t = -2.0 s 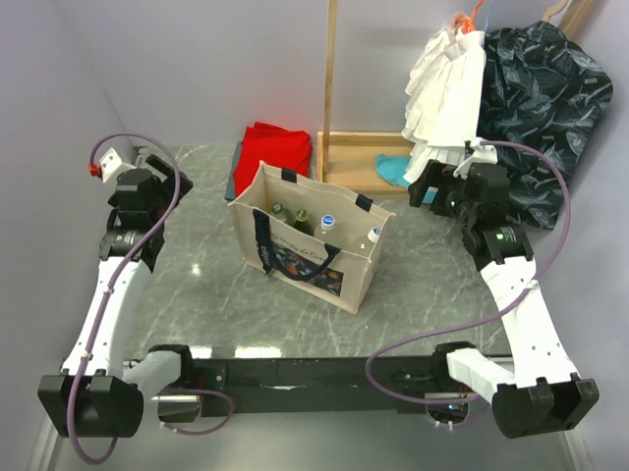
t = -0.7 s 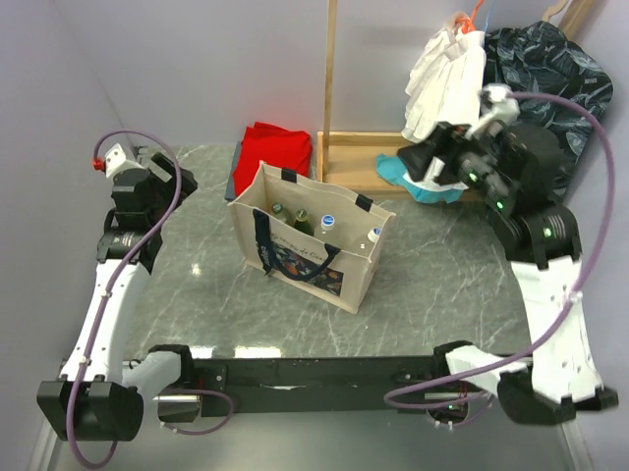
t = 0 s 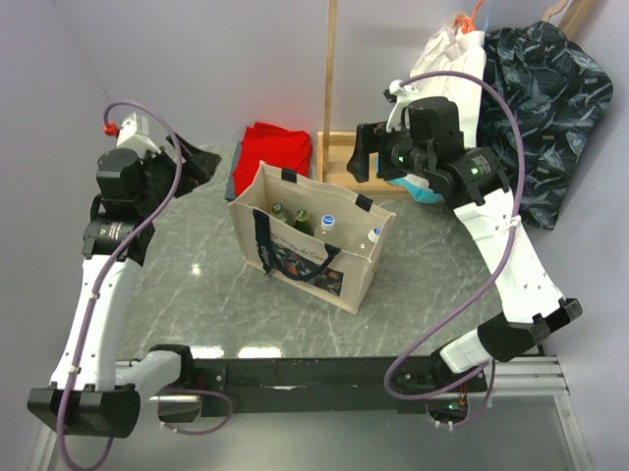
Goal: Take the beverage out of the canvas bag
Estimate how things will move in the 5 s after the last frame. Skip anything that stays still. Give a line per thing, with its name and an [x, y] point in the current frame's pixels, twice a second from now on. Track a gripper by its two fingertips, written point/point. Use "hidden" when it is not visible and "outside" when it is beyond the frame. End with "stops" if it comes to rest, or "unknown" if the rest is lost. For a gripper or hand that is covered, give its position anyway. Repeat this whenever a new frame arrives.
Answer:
robot's left gripper: [194, 170]/[219, 157] [223, 203]/[252, 194] [234, 222]/[262, 213] [231, 210]/[258, 197] [249, 216]/[266, 207] [259, 226]/[259, 226] [258, 248]/[258, 248] [254, 264]/[255, 264] stops
robot's right gripper: [348, 167]/[381, 160] [341, 172]/[373, 164] [336, 180]/[367, 172] [334, 185]/[365, 177] [335, 184]/[366, 176] [329, 190]/[359, 180] [318, 220]/[346, 207] [320, 230]/[347, 218] [317, 225]/[338, 216] stops

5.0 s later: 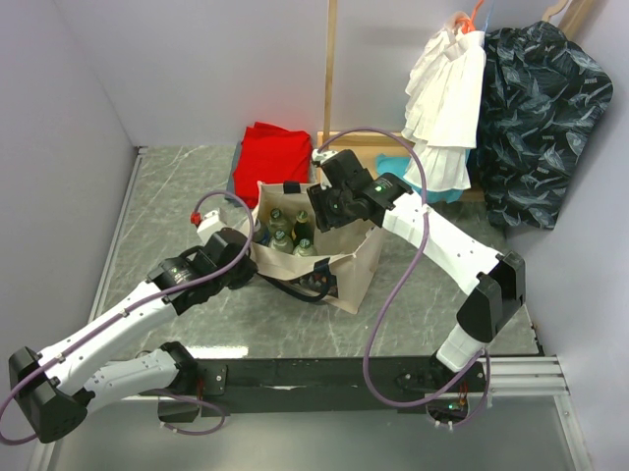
clear plastic bottle with blue cap: [327, 242] [327, 242] [327, 242] [329, 242] [330, 238] [331, 231] [335, 215] [345, 205] [361, 195] [373, 183] [390, 178]
robot's right gripper: [319, 226]/[335, 219] [321, 225]/[332, 220] [322, 224]/[332, 220] [326, 227]/[336, 222] [327, 221]/[338, 217] [327, 207]/[338, 203] [332, 188]/[344, 183] [343, 171]/[356, 166] [360, 164]/[374, 159] [376, 148]/[391, 144] [397, 140]/[413, 137]

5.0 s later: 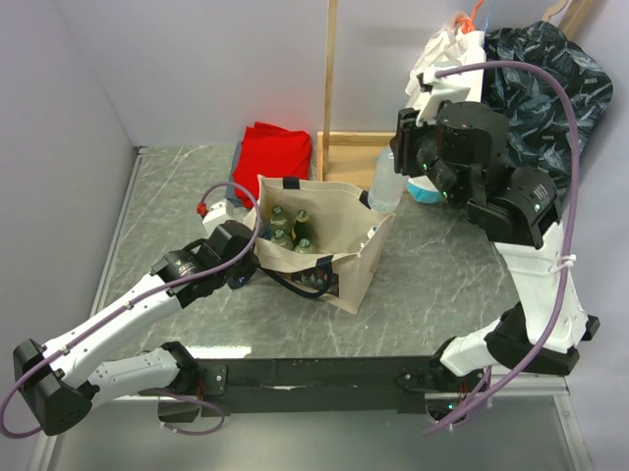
clear plastic bottle with blue cap: [389, 178] [407, 189] [424, 201] [434, 211] [430, 220] [426, 229] [424, 233] [423, 230] [423, 224] stops
robot's right gripper: [394, 140]/[410, 137] [432, 151]/[449, 149] [432, 167]/[448, 166] [442, 184]/[456, 186] [440, 201]/[453, 204] [437, 196]/[449, 199] [435, 199]/[447, 203] [436, 198]/[447, 202] [432, 193]/[443, 196] stops

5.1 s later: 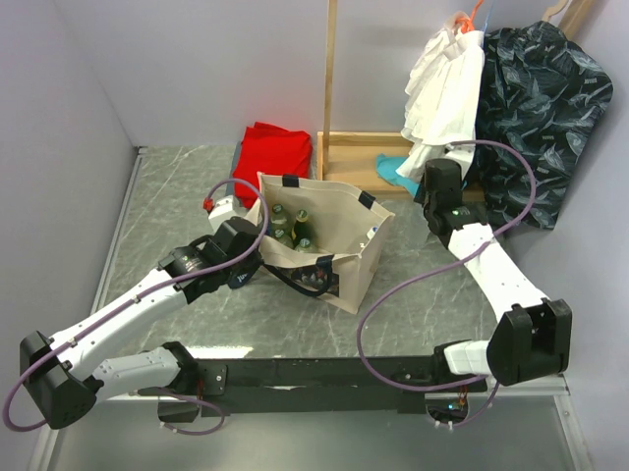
robot's left gripper: [258, 256]/[259, 256] [258, 256]/[259, 255] [258, 255]/[258, 255] [256, 255]/[257, 255] [255, 259]/[255, 259] [252, 259]/[252, 259] [248, 259]/[249, 259] [248, 260]/[248, 259] [247, 259]/[247, 259] [242, 261]/[243, 260] [242, 262]/[242, 261]
robot's right gripper: [428, 189]/[443, 194] [431, 175]/[452, 183] [439, 172]/[465, 182] [426, 176]/[453, 183] [402, 180]/[428, 180] [357, 198]/[382, 189] [339, 203]/[364, 194] [329, 203]/[355, 193] [329, 198]/[355, 189] [326, 200]/[351, 191] [308, 212]/[332, 201]

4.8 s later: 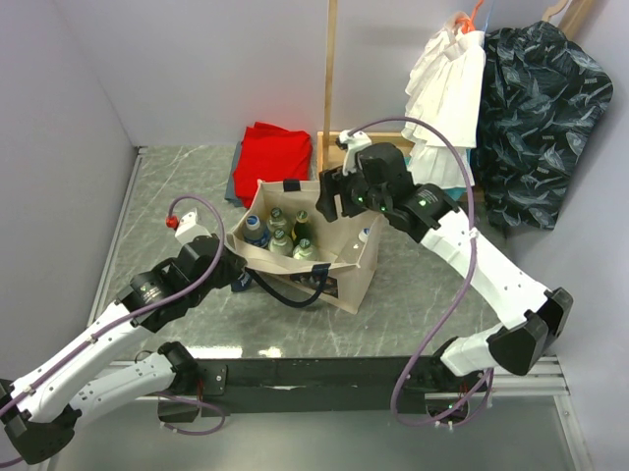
robot's right gripper: [317, 206]/[342, 195] [306, 218]/[330, 206] [305, 220]/[328, 209] [298, 210]/[321, 197] [298, 211]/[320, 200] [292, 219]/[312, 207] [294, 222]/[309, 213] [297, 220]/[306, 215] [297, 219]/[306, 214] [300, 218]/[309, 214] [305, 215]/[314, 210]

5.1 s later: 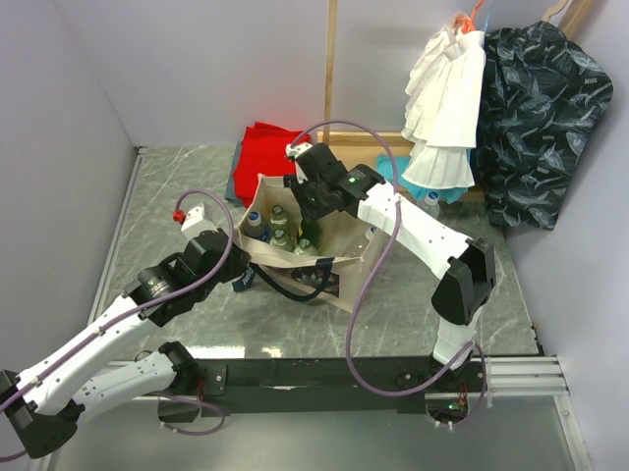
dark green glass bottle: [310, 231] [316, 228] [321, 223] [324, 217] [328, 209] [337, 201] [347, 194] [357, 189] [371, 189] [390, 193] [408, 199]
robot's right gripper: [305, 214]/[314, 210] [311, 210]/[320, 205] [316, 201]/[326, 196] [319, 196]/[329, 191] [324, 187]/[334, 182] [333, 177]/[344, 172] [343, 169]/[354, 165] [353, 161]/[365, 157] [367, 156]/[380, 151] [391, 151]/[405, 148] [409, 163]/[423, 161]

